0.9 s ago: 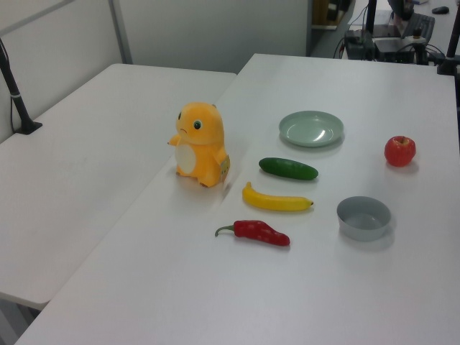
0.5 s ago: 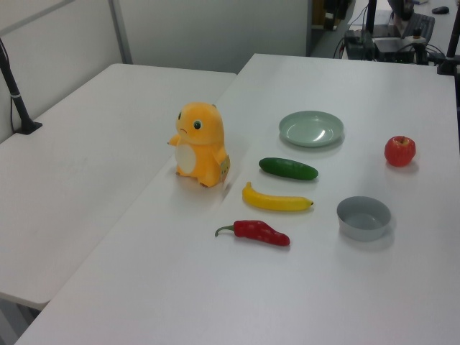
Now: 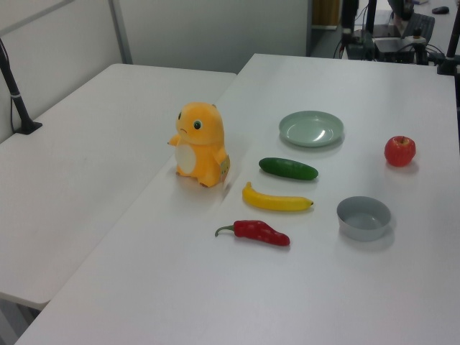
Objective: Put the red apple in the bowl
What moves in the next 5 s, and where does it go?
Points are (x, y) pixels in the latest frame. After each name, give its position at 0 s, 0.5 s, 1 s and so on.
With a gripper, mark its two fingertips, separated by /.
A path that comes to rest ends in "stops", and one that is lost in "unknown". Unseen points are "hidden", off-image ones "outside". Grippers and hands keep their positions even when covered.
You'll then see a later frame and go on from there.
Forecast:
red apple: (400, 151) (400, 151) (400, 151) (400, 151) (399, 151) (397, 149) (396, 138) (393, 128) (390, 155) (377, 186) (367, 208)
gripper: (350, 34)/(348, 45) (376, 65)/(382, 75) (392, 107)/(402, 118) (397, 129)/(408, 142) (397, 139)/(410, 154) (399, 143)/(409, 154) (398, 129)/(407, 140) (394, 117)/(406, 127) (393, 146)/(404, 159) (372, 181)/(379, 196) (372, 199)/(379, 215)

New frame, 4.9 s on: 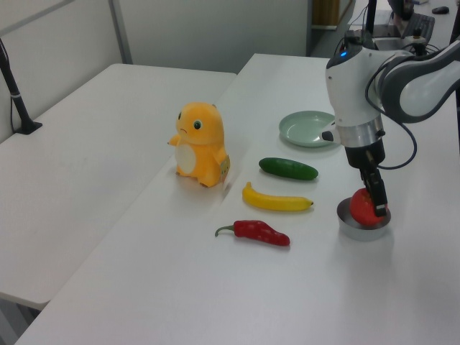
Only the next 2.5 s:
gripper: (373, 198)/(380, 214) (371, 199)/(379, 218) (364, 190)/(370, 211) (356, 100)/(353, 117) (361, 43)/(351, 55) (346, 46)/(337, 57)

